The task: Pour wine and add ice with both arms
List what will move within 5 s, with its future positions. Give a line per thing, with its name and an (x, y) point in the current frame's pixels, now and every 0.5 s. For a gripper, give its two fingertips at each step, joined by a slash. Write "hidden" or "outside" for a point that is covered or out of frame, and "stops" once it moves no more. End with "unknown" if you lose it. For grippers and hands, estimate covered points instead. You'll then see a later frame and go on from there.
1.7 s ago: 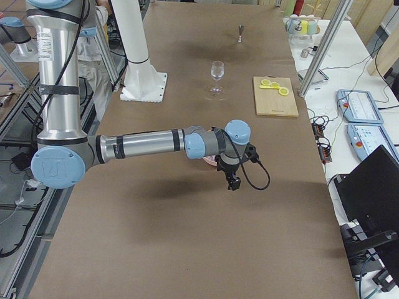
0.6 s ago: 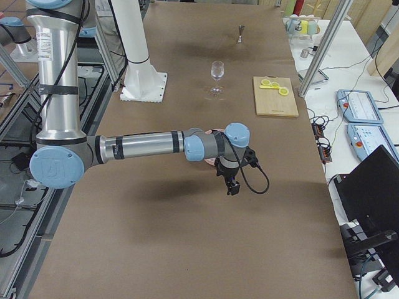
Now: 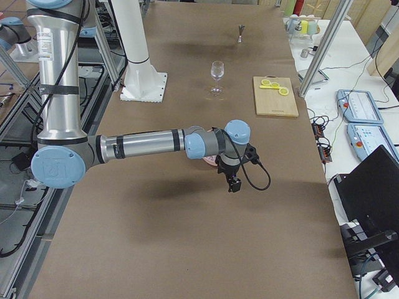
robot's left gripper: outside outside outside/(231, 1) outside/(234, 3) (238, 3)/(235, 8) (238, 15)/(234, 20) (238, 22)/(233, 27) (238, 26)/(234, 32) (239, 29)/(236, 35) stops
robot's right gripper: (220, 174)/(230, 191) (223, 169)/(232, 186) (227, 158)/(234, 175) (228, 156)/(235, 172) (228, 156)/(236, 172) (228, 155)/(236, 171) stops

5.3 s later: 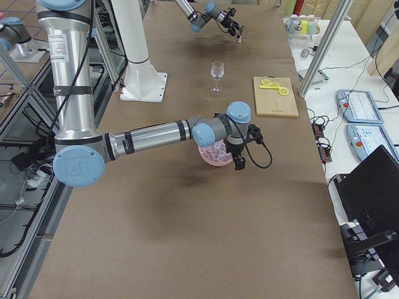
steel jigger: (241, 34) (241, 34) (241, 34) (242, 34) (243, 33) (244, 31) (245, 32) (243, 36) (241, 41) (238, 47) (235, 49)
robot's left gripper: (240, 32)/(238, 38) (240, 33)/(239, 39) (240, 35)/(239, 38) (241, 36)/(241, 37) (242, 35)/(242, 36) (243, 33)/(243, 34) (245, 31)/(244, 33) (244, 40)/(242, 41) (243, 42)/(241, 43) (239, 48)/(237, 50) (239, 49)/(237, 51)
robot's right gripper: (229, 153)/(237, 169) (229, 153)/(237, 168) (229, 152)/(238, 168) (229, 153)/(238, 168) (229, 153)/(237, 168) (229, 151)/(238, 166) (233, 150)/(242, 165) (236, 146)/(243, 162) (237, 144)/(241, 161) stops

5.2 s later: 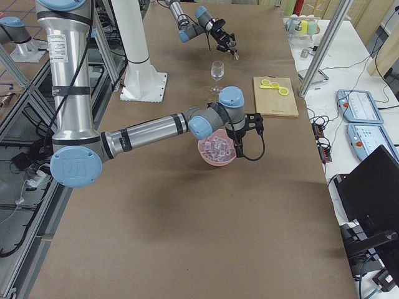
steel jigger: (234, 50) (233, 52) (231, 54) (231, 55) (233, 54) (234, 53) (235, 53) (234, 51) (235, 49) (237, 45) (238, 41)
robot's left gripper: (237, 51)/(234, 53) (232, 56)/(230, 59) (232, 57)/(230, 59) (234, 55)/(232, 57) (235, 53)/(233, 56) (236, 52)/(235, 55) (237, 52)/(235, 54) (236, 51)/(234, 54) (234, 51)/(232, 54) (238, 46)/(236, 48) (239, 41)/(238, 43)
robot's right gripper: (237, 140)/(240, 157) (236, 135)/(238, 152) (236, 135)/(238, 152) (236, 135)/(238, 152) (236, 135)/(238, 152) (235, 134)/(237, 151) (235, 134)/(237, 151) (236, 134)/(237, 151) (236, 134)/(237, 151) (236, 132)/(238, 149) (236, 129)/(238, 146)

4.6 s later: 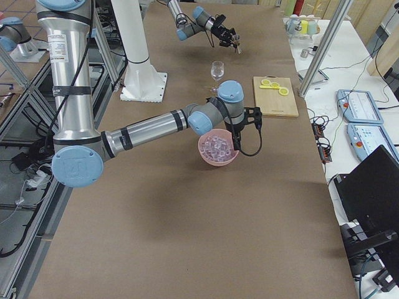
steel jigger: (238, 44) (239, 40) (244, 30) (249, 27) (254, 27) (258, 27) (256, 30) (255, 34) stops
robot's left gripper: (239, 45)/(237, 47) (240, 39)/(239, 41) (244, 30)/(243, 31) (250, 28)/(249, 30) (255, 28)/(255, 30) (258, 28)/(258, 30) (255, 33)/(255, 34) (254, 34)/(254, 36) (253, 34)/(253, 37) (246, 28)/(246, 35) (239, 27)/(238, 32)
robot's right gripper: (236, 131)/(238, 149) (236, 129)/(238, 145) (233, 124)/(236, 140) (232, 119)/(237, 134) (232, 118)/(236, 133) (231, 118)/(236, 133) (231, 118)/(236, 133) (231, 118)/(236, 133) (231, 118)/(236, 133) (231, 118)/(236, 133) (229, 122)/(233, 137)

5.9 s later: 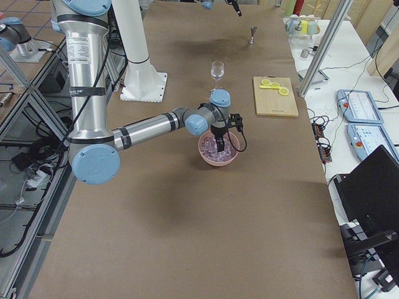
clear ice cube: (218, 150) (218, 150) (220, 140) (226, 107) (226, 80) (217, 68) (217, 74) stops
robot's left gripper: (239, 14)/(240, 16) (239, 14)/(240, 16) (240, 14)/(240, 16) (240, 12)/(240, 14) (241, 7)/(241, 11) (243, 4)/(243, 8) (243, 3)/(243, 7) (243, 3)/(243, 7) (245, 2)/(246, 6) outside/(244, 4) outside
robot's right gripper: (217, 138)/(220, 150) (215, 144)/(217, 153) (216, 141)/(217, 145) (228, 107)/(229, 111) (226, 74)/(226, 78) (216, 63)/(215, 66) (214, 61)/(214, 65) (215, 57)/(215, 66) (224, 67)/(223, 78) (238, 97)/(242, 110) (245, 129)/(251, 144)

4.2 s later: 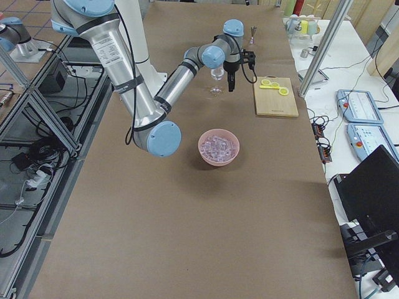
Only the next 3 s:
robot's left gripper: (246, 1)/(247, 6) outside/(239, 1) outside stops
robot's right gripper: (229, 78)/(230, 90) (243, 112)/(248, 126) (242, 140)/(249, 156) (240, 155)/(245, 172) (240, 157)/(245, 174) (239, 158)/(244, 175) (237, 161)/(242, 179)

